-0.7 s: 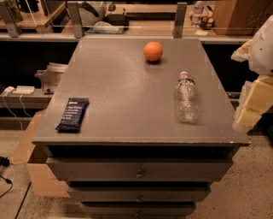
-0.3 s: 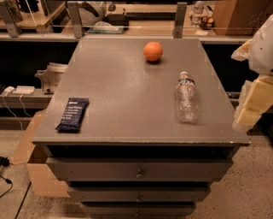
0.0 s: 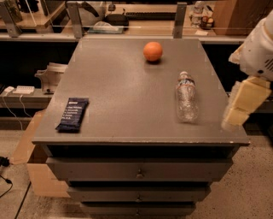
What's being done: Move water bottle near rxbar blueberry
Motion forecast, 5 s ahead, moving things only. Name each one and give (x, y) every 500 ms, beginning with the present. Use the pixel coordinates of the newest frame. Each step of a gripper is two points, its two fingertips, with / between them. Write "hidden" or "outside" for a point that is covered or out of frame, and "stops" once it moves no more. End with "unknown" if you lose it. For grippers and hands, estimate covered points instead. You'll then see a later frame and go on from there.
clear plastic water bottle: (187, 99) (187, 99) (187, 99) (187, 99) (187, 99) (187, 98) (188, 98) (187, 97) (187, 97) (184, 95) (177, 88)
robot gripper: (228, 127)/(233, 97) (202, 125)/(215, 94) (187, 120)/(204, 91) (176, 114)/(198, 88) (165, 108)/(192, 86) (164, 105)/(192, 83) (164, 104)/(193, 82) (166, 104)/(192, 84) (171, 102)/(187, 87) (173, 98)/(182, 87) (167, 93)/(174, 81)

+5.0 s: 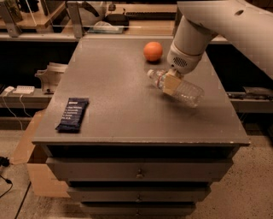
clear plastic water bottle: (177, 88) (171, 86) (161, 84) (144, 81) (115, 77) (106, 80) (97, 84) (89, 89) (88, 93) stops
robot gripper: (167, 93)/(174, 81) (164, 93)/(170, 80) (156, 92)/(160, 78) (140, 90)/(142, 75) (114, 87)/(113, 72) (106, 91)/(104, 76) (98, 94)/(96, 79) (91, 98)/(89, 83) (90, 102)/(89, 87) stops

